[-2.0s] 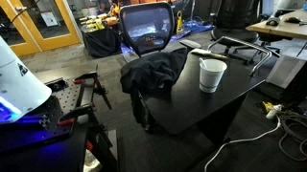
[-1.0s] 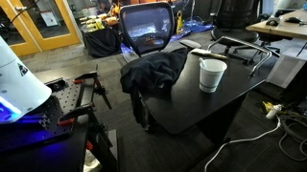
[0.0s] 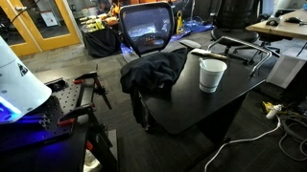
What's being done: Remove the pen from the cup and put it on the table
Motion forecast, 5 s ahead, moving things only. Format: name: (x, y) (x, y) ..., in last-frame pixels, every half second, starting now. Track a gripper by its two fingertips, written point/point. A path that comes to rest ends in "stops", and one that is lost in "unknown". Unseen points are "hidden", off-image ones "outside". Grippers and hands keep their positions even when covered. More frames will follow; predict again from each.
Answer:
gripper: outside (191, 6)/outside (207, 25)/(200, 11) (208, 24)/(201, 11) (211, 37)/(208, 23) (209, 52)/(207, 39) (207, 58)/(207, 48) (209, 59)/(208, 55) (210, 63)/(210, 57) (209, 66)/(209, 61) (208, 71)/(208, 66)

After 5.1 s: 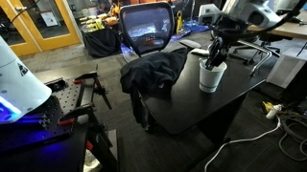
white pen with blue cap: (207, 74) (207, 73) (210, 72) (209, 59) (208, 45) (207, 33) (208, 38) (209, 53) (215, 63) hidden hidden
gripper: (208, 72)/(207, 67) (206, 72)/(206, 69) (209, 69)/(209, 67) (211, 58)/(211, 56) (209, 40)/(209, 39) (205, 30)/(205, 29) (207, 35)/(206, 34) (207, 52)/(205, 51) (216, 61)/(214, 60) (216, 63)/(214, 62) (213, 63)/(211, 62)

